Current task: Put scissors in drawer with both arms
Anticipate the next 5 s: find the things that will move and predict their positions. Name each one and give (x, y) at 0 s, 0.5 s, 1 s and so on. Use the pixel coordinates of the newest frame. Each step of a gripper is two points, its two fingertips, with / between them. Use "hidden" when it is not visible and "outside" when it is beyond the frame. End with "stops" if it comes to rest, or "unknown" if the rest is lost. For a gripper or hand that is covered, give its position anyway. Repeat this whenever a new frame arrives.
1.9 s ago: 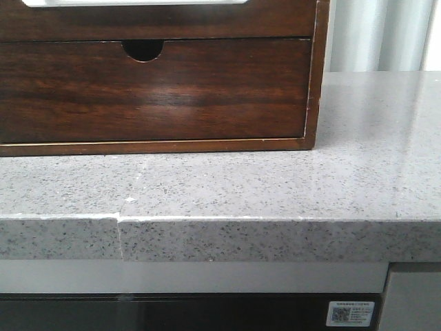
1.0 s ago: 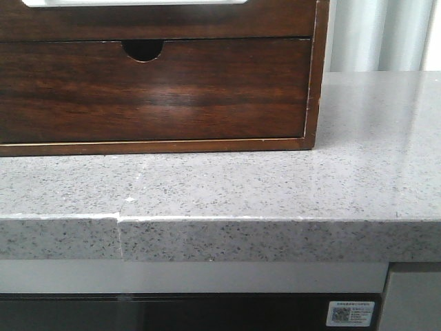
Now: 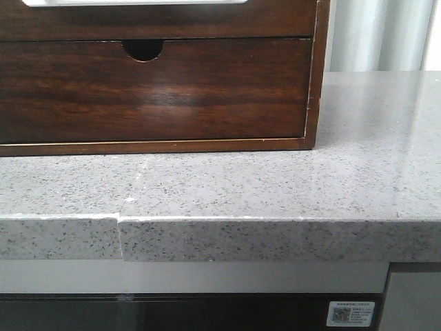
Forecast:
dark wooden drawer with white handle: (154, 19) (154, 19) (154, 19) (154, 19) (154, 19) (154, 19) (154, 19) (154, 19) (154, 19) (156, 20) (166, 21)
left gripper: outside outside outside outside outside outside outside (50, 31)/(44, 22) (69, 13)/(64, 6) (78, 4)/(74, 0) outside

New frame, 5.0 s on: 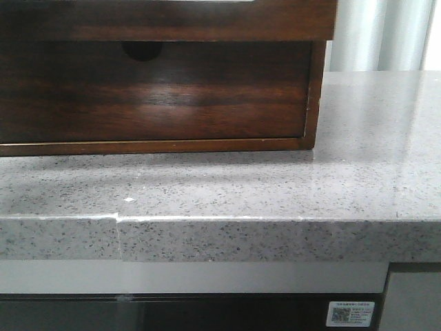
dark wooden drawer with white handle: (166, 21) (174, 27) (180, 31) stops

